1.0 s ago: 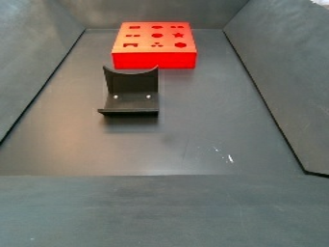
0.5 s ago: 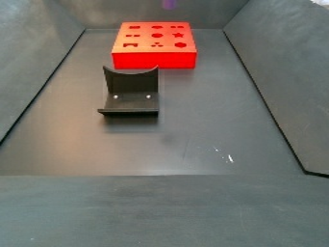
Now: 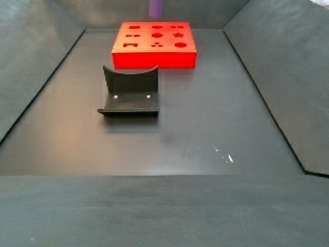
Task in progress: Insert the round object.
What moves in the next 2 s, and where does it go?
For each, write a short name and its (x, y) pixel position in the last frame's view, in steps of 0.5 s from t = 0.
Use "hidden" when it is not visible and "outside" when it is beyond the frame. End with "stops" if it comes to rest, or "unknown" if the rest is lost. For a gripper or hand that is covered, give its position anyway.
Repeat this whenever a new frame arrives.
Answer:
purple round peg: (156, 9) (159, 16) stops

